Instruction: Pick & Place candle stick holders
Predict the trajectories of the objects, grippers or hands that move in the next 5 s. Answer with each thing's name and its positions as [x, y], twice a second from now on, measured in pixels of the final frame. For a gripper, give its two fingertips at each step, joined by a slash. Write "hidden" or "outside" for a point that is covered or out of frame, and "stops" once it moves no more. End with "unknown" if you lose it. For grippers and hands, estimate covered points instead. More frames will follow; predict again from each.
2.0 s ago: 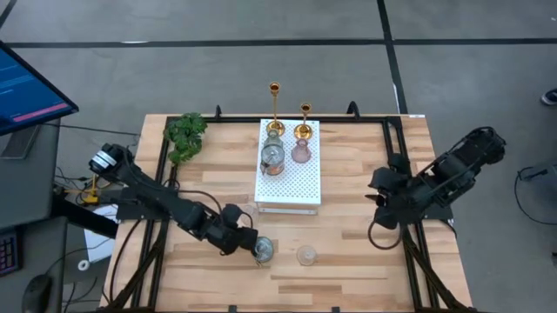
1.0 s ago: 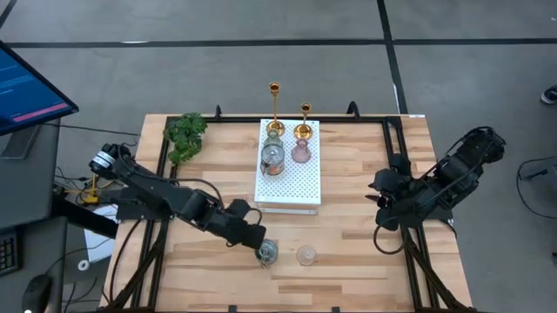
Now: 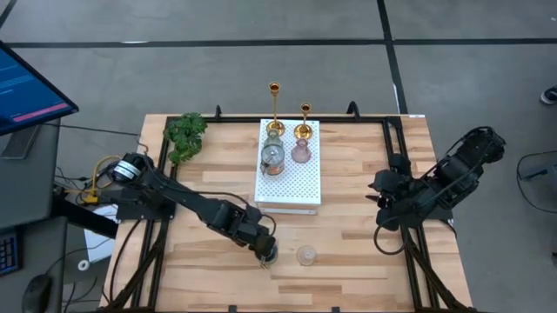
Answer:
glass jar with clasp lid: [266, 252] [271, 245] [279, 234] [296, 210] [304, 195] [304, 190] [304, 186] stops
left gripper: [262, 258]/[271, 250] [267, 250]/[275, 241] [275, 238]/[281, 228] [290, 212]/[293, 201] [297, 197]/[298, 186] [298, 192]/[298, 181] [298, 188]/[298, 176] [298, 187]/[298, 176] [298, 188]/[298, 176] [291, 179]/[291, 168] [283, 169]/[283, 161]
right gripper: [365, 196]/[368, 186] [365, 196]/[368, 186] [365, 196]/[368, 186] [364, 195]/[368, 185] [362, 191]/[365, 181] [359, 182]/[363, 172] [351, 178]/[356, 168] [327, 193]/[329, 182] [307, 197]/[310, 187] [303, 195]/[305, 188] [298, 194]/[301, 188]

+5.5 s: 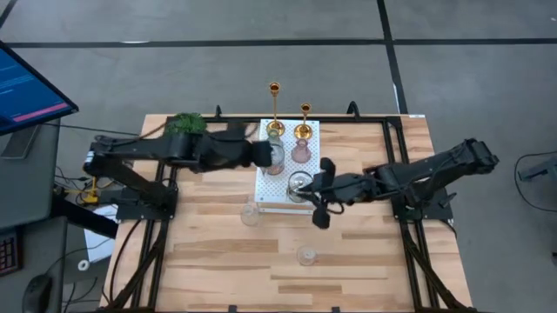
glass jar with clasp lid: [301, 186] [301, 186] [301, 185] [301, 176] [301, 172] [302, 171] stops
left gripper: [275, 160]/[275, 154] [255, 147]/[255, 143] [235, 135]/[235, 132] [231, 132]/[231, 130] [231, 132]/[231, 130] [231, 133]/[231, 130] [231, 133]/[231, 130] [232, 133]/[232, 130] [233, 133]/[233, 130] [225, 174]/[226, 162] [217, 214]/[219, 194]
right gripper: [293, 193]/[297, 189] [292, 193]/[296, 189] [290, 193]/[294, 189] [290, 184]/[295, 181] [292, 182]/[296, 178] [291, 179]/[295, 174] [291, 178]/[295, 172] [292, 178]/[296, 171] [293, 177]/[297, 170] [314, 212]/[319, 202] [335, 247]/[341, 234]

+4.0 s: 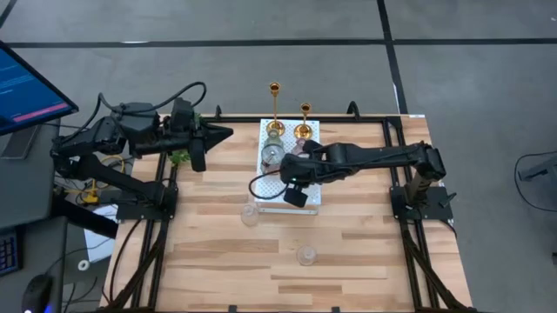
clear glass candle holder: [250, 214] [250, 214] [250, 214] [250, 214] [250, 214] [250, 214] [250, 214] [250, 216] [252, 217] [257, 212] [265, 193]
left gripper: [233, 133]/[233, 130] [225, 174]/[226, 162] [217, 214]/[219, 194] [224, 224]/[227, 200] [236, 220]/[236, 199] [247, 217]/[246, 199] [251, 219]/[251, 203] [252, 218]/[252, 206] [250, 221]/[250, 209] [256, 212]/[254, 198] [268, 192]/[262, 180]
right gripper: [293, 177]/[297, 170] [314, 212]/[319, 202] [335, 247]/[341, 234] [342, 257]/[349, 243] stops

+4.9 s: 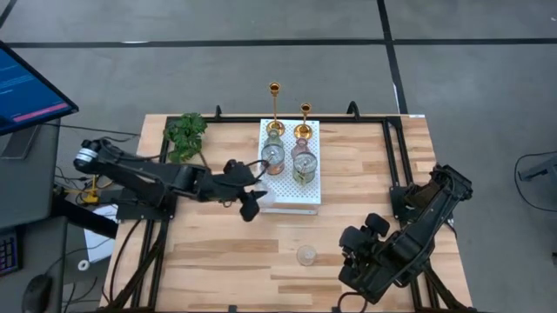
left gripper: [267, 192]/[261, 180] [270, 190]/[264, 178] [274, 187]/[268, 176] [276, 186]/[269, 175] [277, 186]/[269, 174] [275, 188]/[267, 170] [254, 193]/[251, 173] [237, 183]/[235, 164] [240, 179]/[237, 160] stops
right gripper: [341, 256]/[347, 242] [340, 255]/[347, 241] [340, 254]/[346, 240] [339, 254]/[346, 240] [339, 254]/[346, 240] [339, 253]/[346, 239] [325, 256]/[335, 241] [317, 273]/[325, 254] [309, 270]/[313, 250] [306, 256]/[313, 238] [301, 253]/[308, 235]

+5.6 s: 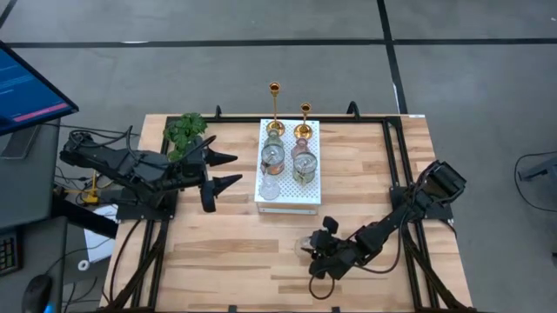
clear glass candle holder: [304, 247] [306, 225] [308, 202] [309, 190] [306, 193] stops
right gripper: [300, 248]/[308, 237] [302, 224]/[310, 215] [304, 201]/[313, 193] [304, 188]/[314, 182] [301, 192]/[312, 186] [298, 193]/[310, 188] [298, 188]/[309, 183] [298, 186]/[309, 180] stops

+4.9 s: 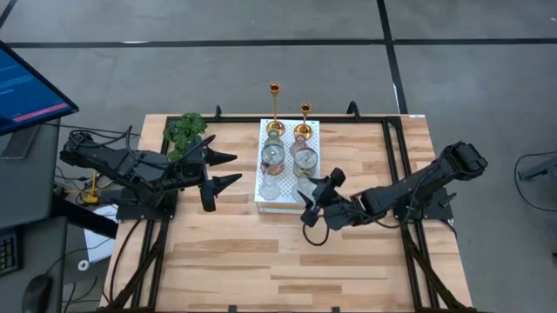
left gripper: [243, 176]/[238, 157] [243, 176]/[238, 157] [242, 176]/[238, 159] [242, 176]/[238, 161] [241, 177]/[238, 163] [227, 167]/[226, 159] [213, 157]/[213, 155] [204, 174]/[204, 172] [209, 192]/[209, 189] [212, 200]/[212, 198] [209, 203]/[209, 201]
right gripper: [297, 190]/[308, 178] [303, 185]/[313, 173] [308, 185]/[316, 175] [314, 185]/[319, 178] [320, 185]/[322, 181] [332, 172]/[333, 169] [344, 159]/[345, 156] [374, 152]/[374, 150] [374, 165]/[374, 163] [362, 179]/[363, 177] [356, 185]/[357, 182]

